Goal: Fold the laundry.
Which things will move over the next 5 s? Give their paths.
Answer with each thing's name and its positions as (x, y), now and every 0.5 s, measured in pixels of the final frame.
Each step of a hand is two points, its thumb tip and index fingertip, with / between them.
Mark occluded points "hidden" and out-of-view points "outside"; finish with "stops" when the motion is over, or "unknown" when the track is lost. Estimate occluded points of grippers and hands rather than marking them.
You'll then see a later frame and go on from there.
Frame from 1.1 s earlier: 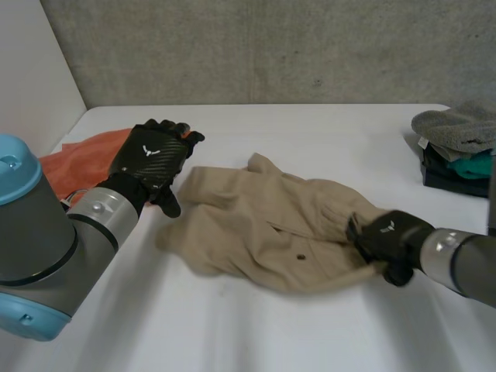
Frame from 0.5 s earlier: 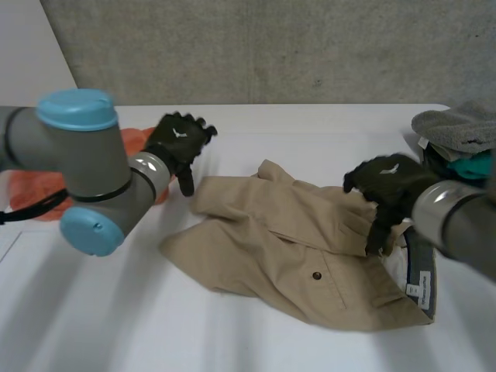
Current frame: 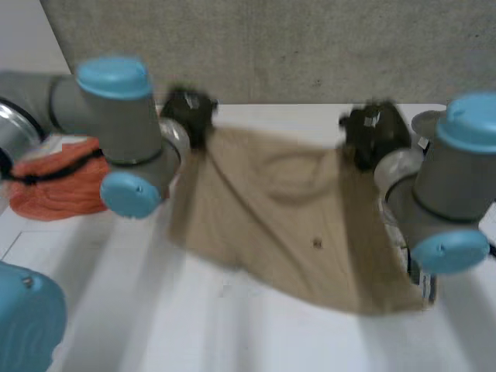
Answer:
khaki shorts: (297, 217) (295, 16) (285, 186) (294, 193) (294, 191) (285, 179) (292, 131) (289, 149) (283, 187) (279, 232) (281, 278)
left robot hand: (198, 146)/(213, 124) outside (187, 215)/(201, 191) (165, 198)/(184, 140) (184, 246)/(208, 203) (195, 200)/(213, 175) (162, 84)/(171, 57) (155, 129)/(167, 99) (156, 218)/(175, 187) (158, 301)/(189, 256) (175, 290)/(215, 232)
right robot hand: (360, 164)/(348, 146) outside (365, 203)/(350, 183) (382, 212)/(359, 156) (362, 267)/(336, 222) (369, 212)/(356, 189) (421, 94)/(410, 71) (415, 126)/(403, 105) (392, 199)/(378, 183) (381, 273)/(366, 261) (397, 309)/(378, 299)

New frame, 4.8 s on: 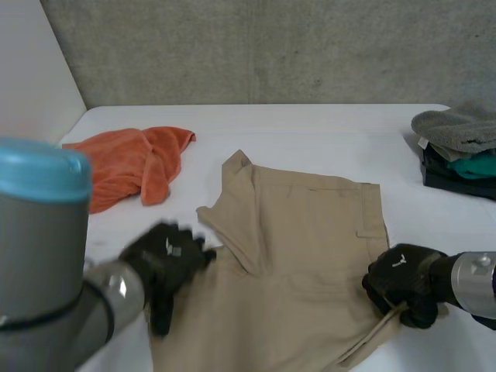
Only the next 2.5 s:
khaki shorts: (282, 277) (279, 279) (270, 271) (271, 265) (271, 259) (272, 255)
left robot hand: (160, 332)/(212, 255) (196, 226)/(218, 197) (111, 241)/(144, 216) (141, 289)/(173, 257) (170, 338)/(202, 298) (188, 367)/(219, 322)
right robot hand: (405, 318)/(386, 309) (385, 296)/(367, 284) (384, 295)/(366, 284) (388, 287)/(371, 274) (392, 279)/(375, 265) (394, 274)/(378, 260)

